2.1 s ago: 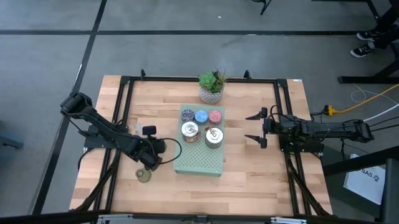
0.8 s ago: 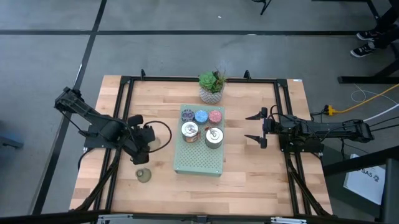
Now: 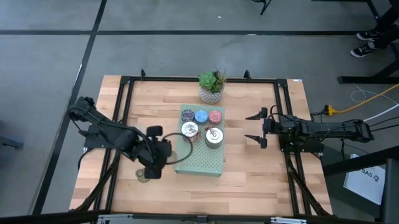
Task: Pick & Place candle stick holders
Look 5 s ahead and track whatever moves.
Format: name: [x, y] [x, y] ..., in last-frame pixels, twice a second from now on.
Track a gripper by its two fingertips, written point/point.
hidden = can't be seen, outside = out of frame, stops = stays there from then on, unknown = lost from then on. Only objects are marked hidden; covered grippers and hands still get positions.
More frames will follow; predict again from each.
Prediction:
robot's left gripper: [165, 153]/[165, 154] [181, 161]/[181, 162] [194, 166]/[194, 167] [206, 166]/[205, 166] [209, 156]/[209, 157] [210, 155]/[208, 157] [208, 154]/[207, 156] [209, 152]/[207, 156] [209, 151]/[206, 156] [200, 151]/[197, 157] [189, 151]/[186, 156]

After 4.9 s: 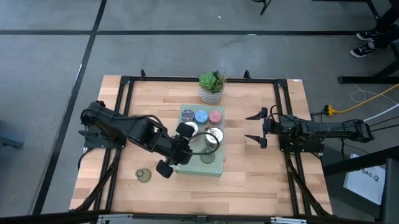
robot's left gripper: [190, 151]/[187, 156] [184, 146]/[182, 151] [176, 140]/[175, 144] [168, 134]/[168, 136] [155, 119]/[155, 119] [142, 117]/[144, 119] [138, 117]/[143, 121] [138, 125]/[142, 130] [139, 127]/[142, 132] stops

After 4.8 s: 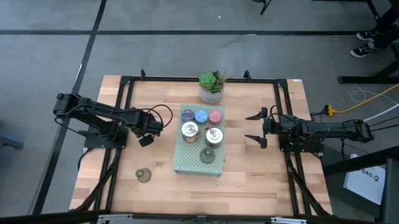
robot's left gripper: [140, 129]/[142, 131] [141, 131]/[142, 132] [142, 130]/[142, 130] [148, 129]/[148, 130] [151, 137]/[151, 138] [152, 144]/[152, 145] [160, 153]/[159, 154] [173, 156]/[172, 157] [182, 156]/[181, 156] [187, 156]/[186, 157] [186, 152]/[186, 153]

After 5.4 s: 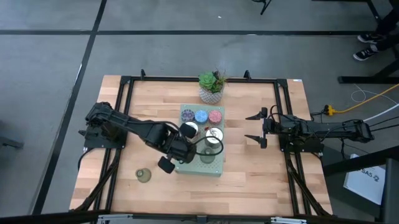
robot's left gripper: [185, 150]/[184, 152] [185, 151]/[184, 153] [189, 151]/[186, 156] [193, 150]/[190, 157] [183, 154]/[182, 159] [186, 154]/[186, 157] [189, 154]/[189, 155] [192, 153]/[192, 155] [191, 156]/[191, 157] [184, 161]/[184, 162] [169, 174]/[169, 175]

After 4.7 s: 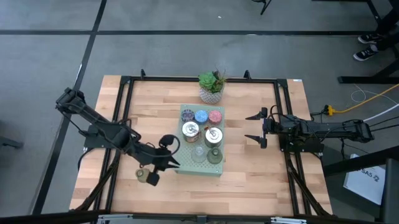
robot's left gripper: [180, 165]/[180, 167] [160, 182]/[159, 183] [142, 174]/[142, 177] [143, 173]/[143, 181] [140, 174]/[141, 182] [141, 174]/[142, 180] [141, 175]/[142, 181] stops

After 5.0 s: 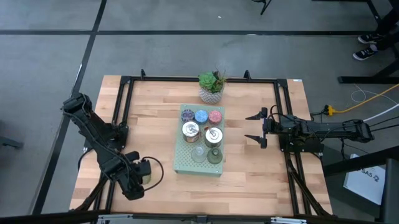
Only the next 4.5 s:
green glass candlestick holder: [143, 177] [142, 177] [142, 176] [146, 174] [150, 172] [155, 169] [169, 164] [174, 157] [178, 154] [181, 154]
robot's left gripper: [142, 178]/[143, 181] [139, 177]/[140, 180] [140, 177]/[141, 179] [141, 179]/[142, 180] [147, 175]/[147, 176] [157, 167]/[157, 167] [165, 157]/[165, 158] [169, 153]/[169, 154] [175, 149]/[174, 149] [178, 151]/[177, 152]

